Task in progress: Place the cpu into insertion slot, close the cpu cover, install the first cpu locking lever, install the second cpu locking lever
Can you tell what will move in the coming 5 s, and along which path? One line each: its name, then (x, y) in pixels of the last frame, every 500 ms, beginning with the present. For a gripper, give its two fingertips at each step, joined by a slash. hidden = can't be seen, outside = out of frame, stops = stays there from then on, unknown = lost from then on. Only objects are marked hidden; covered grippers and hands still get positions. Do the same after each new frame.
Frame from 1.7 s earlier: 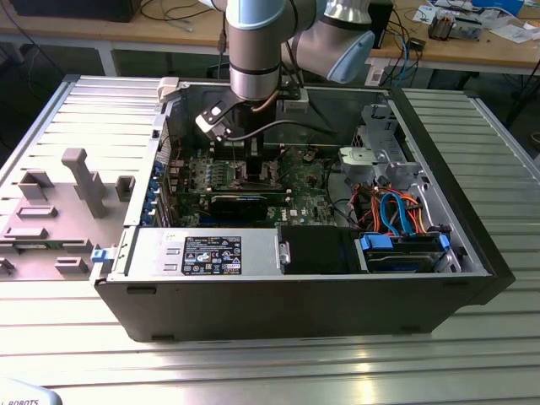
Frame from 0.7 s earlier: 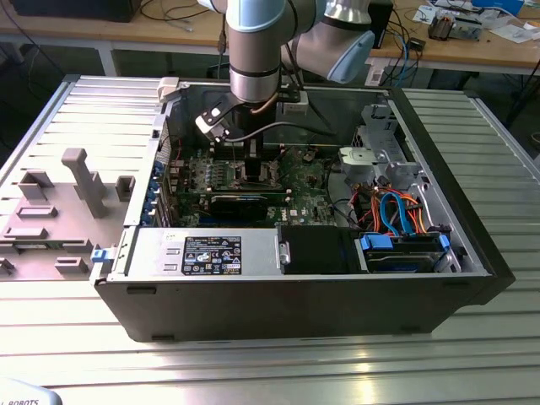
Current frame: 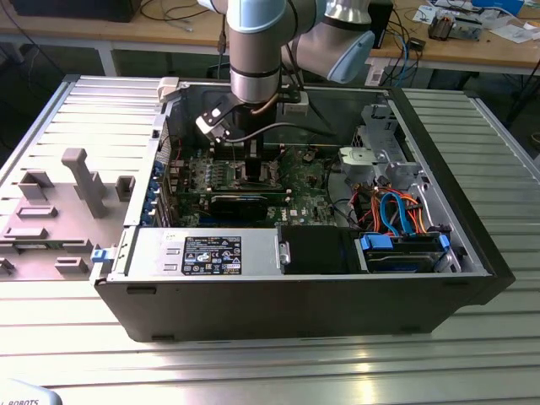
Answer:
gripper: (253, 183)/(254, 168) (253, 184)/(254, 166) (256, 184)/(256, 166) (256, 182)/(257, 164) (256, 180)/(257, 162) (256, 177)/(256, 169) (256, 174)/(256, 174) (256, 175)/(256, 175) (257, 168)/(257, 168) (259, 157)/(259, 156) (259, 148)/(259, 147)

